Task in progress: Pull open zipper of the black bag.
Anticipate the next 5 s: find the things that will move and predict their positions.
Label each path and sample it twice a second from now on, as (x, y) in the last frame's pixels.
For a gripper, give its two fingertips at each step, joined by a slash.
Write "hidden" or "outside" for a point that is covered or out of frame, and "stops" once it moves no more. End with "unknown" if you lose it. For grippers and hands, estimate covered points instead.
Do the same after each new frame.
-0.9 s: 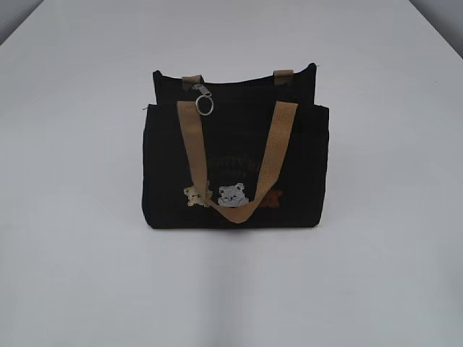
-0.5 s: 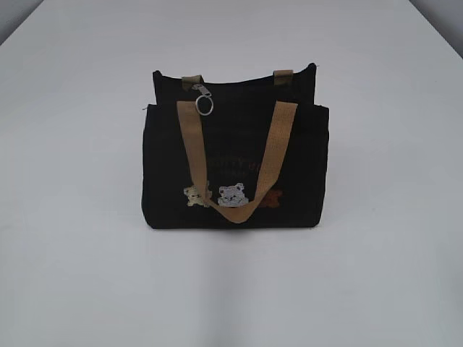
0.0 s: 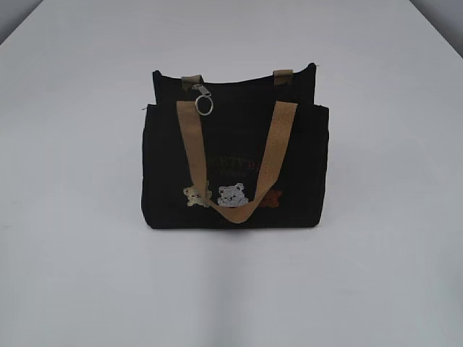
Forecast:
metal zipper pull with ring: (204, 100) (204, 100) (205, 99) (207, 98) (208, 97) (207, 97) (205, 97) (204, 97) (213, 97) (257, 95) (300, 94)
robot's left gripper: outside outside (105, 136)/(119, 155) (166, 136)/(177, 156) (180, 143)/(182, 146) (180, 143)/(182, 146) (180, 143)/(182, 146) (178, 143)/(180, 146) (180, 144)/(181, 147) (181, 143)/(183, 146) (167, 131)/(181, 143)
robot's right gripper: outside outside outside outside (380, 90)/(396, 85) (213, 72)/(230, 80) (204, 77)/(220, 87) (184, 84)/(198, 91) (207, 93)/(207, 93) (312, 81)/(312, 81) (305, 94)/(326, 103)

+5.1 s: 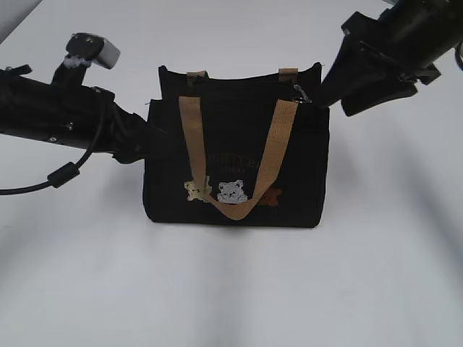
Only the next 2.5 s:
robot's left gripper: (161, 132)/(178, 145) (85, 132)/(104, 133) outside outside stops
robot's right gripper: (313, 97)/(335, 105) (452, 196)/outside outside stops

